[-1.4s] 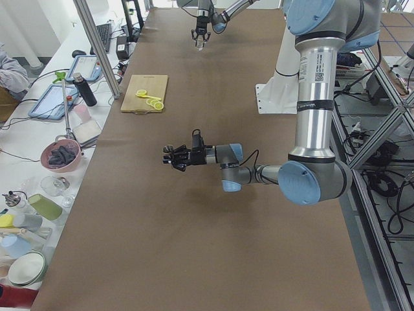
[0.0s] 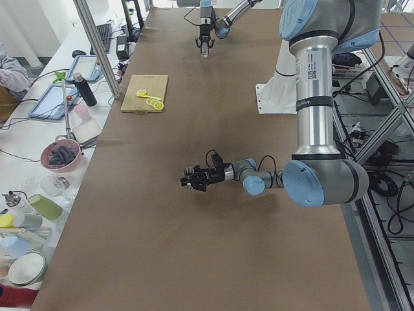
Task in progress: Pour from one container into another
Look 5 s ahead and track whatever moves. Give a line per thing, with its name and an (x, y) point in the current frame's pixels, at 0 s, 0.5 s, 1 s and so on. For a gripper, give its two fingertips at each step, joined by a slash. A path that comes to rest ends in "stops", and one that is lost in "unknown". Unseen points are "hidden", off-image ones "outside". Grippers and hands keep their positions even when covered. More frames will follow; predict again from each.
metal jigger: (189, 178) (190, 187) (191, 194) stops
robot's left gripper: (181, 183)/(180, 180) (182, 195)/(181, 192) (183, 200)/(182, 196) (183, 202)/(182, 198) (187, 206)/(183, 191) (189, 198)/(184, 180) (194, 184)/(191, 167) (199, 166)/(198, 149) (202, 131)/(202, 120) (196, 105)/(202, 95) (179, 105)/(186, 94)
robot's right gripper: (209, 57)/(203, 57) (209, 57)/(203, 57) (212, 56)/(201, 56) (213, 55)/(201, 55) (213, 52)/(201, 52) (206, 46)/(194, 46) (192, 33)/(183, 31) (181, 23)/(176, 19) (181, 20)/(180, 14) (190, 19)/(192, 13) (198, 18)/(201, 13)

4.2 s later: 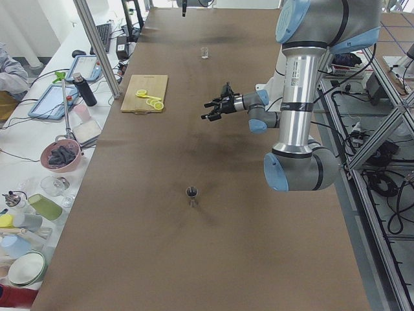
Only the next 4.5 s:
robot's left gripper: (202, 120)/(204, 110) (190, 101)/(196, 91) (172, 112)/(179, 101) (159, 146)/(163, 132) (162, 189)/(165, 170) (181, 221)/(182, 198) (191, 223)/(190, 199) (199, 228)/(197, 204) stops
robot's right gripper: (185, 20)/(184, 13) (193, 18)/(195, 13) (200, 18)/(203, 13) (202, 14)/(206, 9) (205, 13)/(208, 7) (206, 15)/(209, 9) (207, 14)/(210, 8) stops

